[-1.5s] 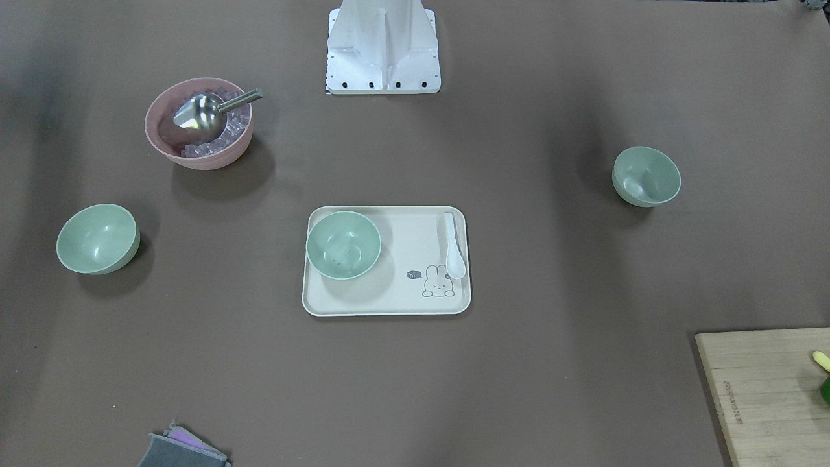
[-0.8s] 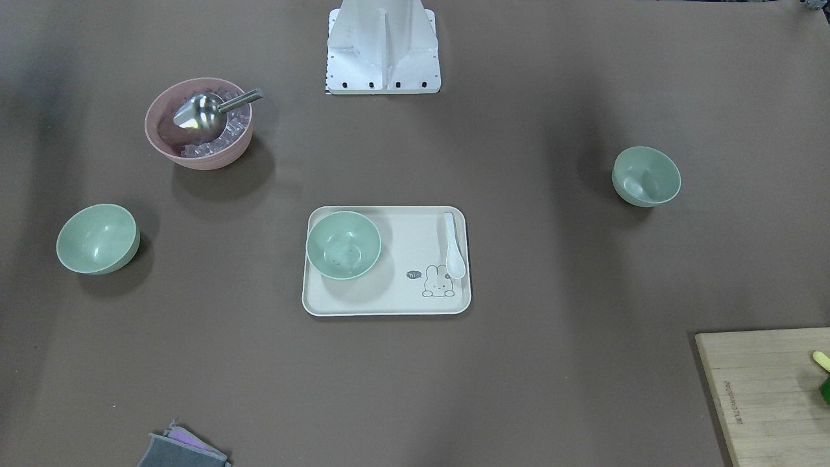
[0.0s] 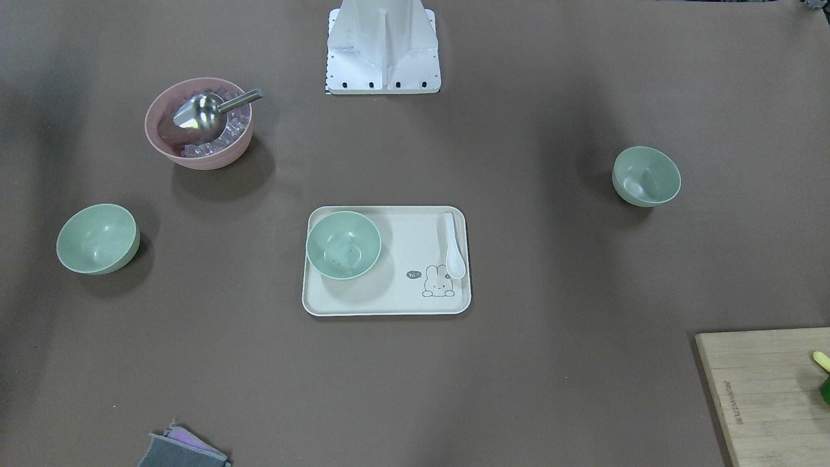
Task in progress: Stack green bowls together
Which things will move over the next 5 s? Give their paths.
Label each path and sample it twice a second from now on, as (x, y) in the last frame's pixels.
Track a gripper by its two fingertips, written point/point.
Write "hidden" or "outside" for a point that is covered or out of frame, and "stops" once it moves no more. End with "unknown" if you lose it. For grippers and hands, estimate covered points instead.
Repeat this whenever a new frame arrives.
robot's left gripper: outside outside outside outside (802, 177)/(756, 166) (745, 186)/(700, 176) (713, 183)/(671, 173) (701, 183)/(664, 173) (684, 184)/(665, 179) (677, 188)/(664, 184) (668, 188)/(666, 187)

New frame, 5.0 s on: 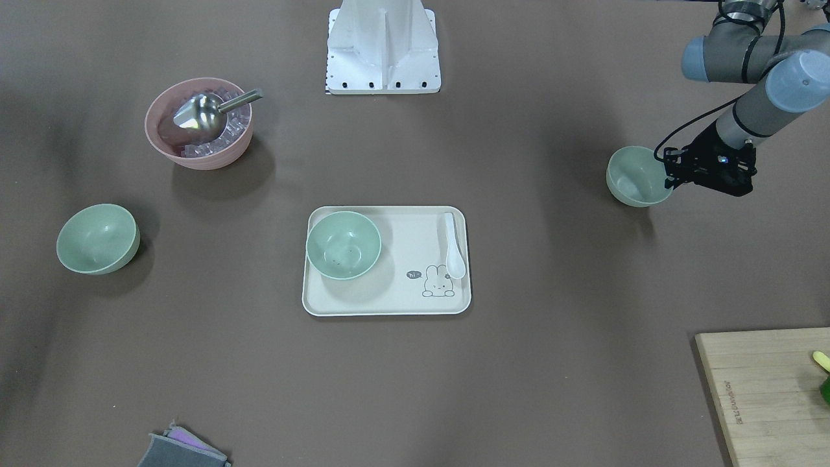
green bowl: (639, 176) (596, 184) (553, 191) (503, 199) (441, 210) (379, 221) (348, 230) (342, 235) stops
robot's left gripper: (668, 188)/(667, 187) (646, 183)/(644, 182) (604, 195)/(602, 195) (529, 198)/(527, 198) (458, 200)/(456, 200) (408, 215)/(407, 215) (385, 221)/(383, 221) (379, 228)/(377, 228) stops

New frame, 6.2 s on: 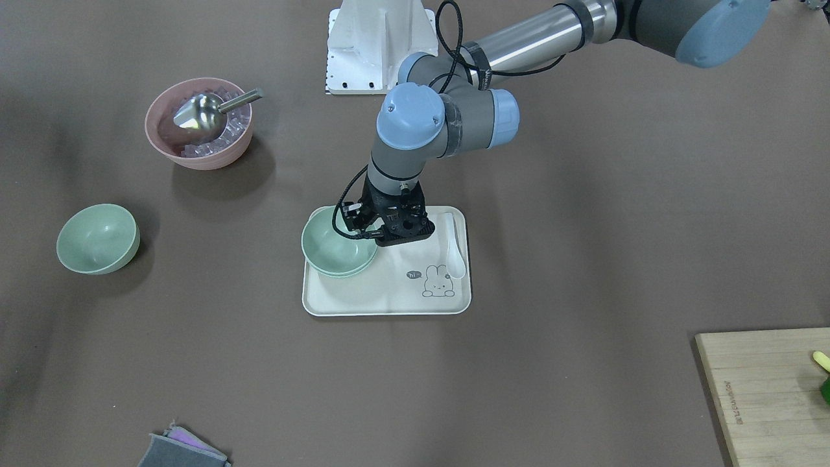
green bowl: (97, 239) (97, 239) (97, 239) (97, 239) (97, 239) (97, 239) (98, 235) (100, 232) (135, 237) (183, 244) (231, 251)
robot's left gripper: (383, 232)/(367, 234) (402, 224)/(355, 228) (514, 200)/(467, 197) (673, 177)/(623, 166) (779, 171)/(728, 157) (787, 171)/(736, 158) (788, 171)/(736, 157) (787, 171)/(736, 158) (814, 174)/(761, 160) outside outside
robot's right gripper: outside outside outside (41, 207)/outside (72, 228)/(20, 228) (80, 231)/(32, 231) (79, 233)/(52, 233) (69, 232)/(66, 233) (70, 235)/(67, 235) (106, 249)/(104, 249) (200, 239)/(198, 238)

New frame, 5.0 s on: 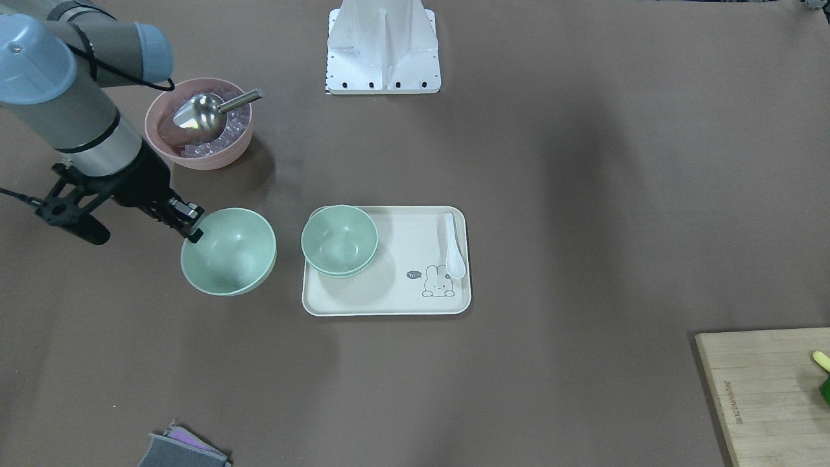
green bowl: (228, 252) (286, 240) (337, 230) stops
robot's right gripper: (196, 240)/(194, 239) (277, 224)/(275, 223) (309, 220)/(307, 219) (311, 218)/(308, 218) (309, 222)/(306, 221) (310, 223)/(307, 222) (310, 224)/(308, 223) (310, 225)/(307, 224) (310, 225)/(308, 224) (312, 227)/(308, 226) (323, 234)/(292, 226)

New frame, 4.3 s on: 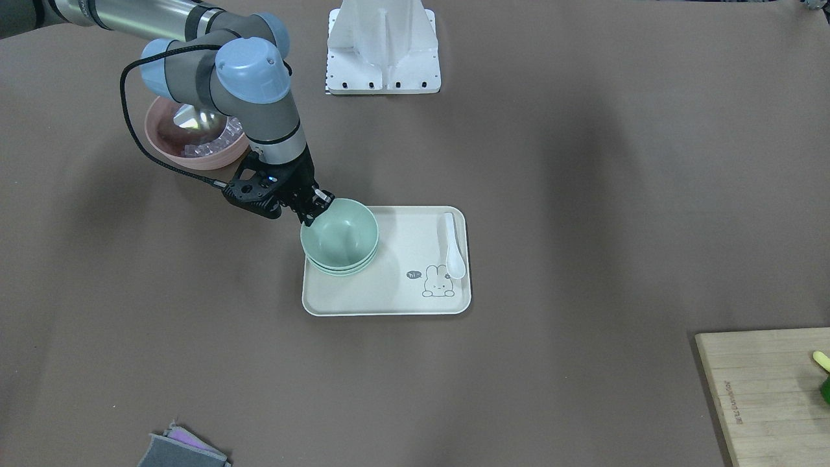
robot's right gripper: (310, 225)/(308, 224) (320, 233)/(299, 227) (313, 234)/(267, 223) (222, 230)/(169, 224) (51, 220)/outside outside outside outside outside outside outside

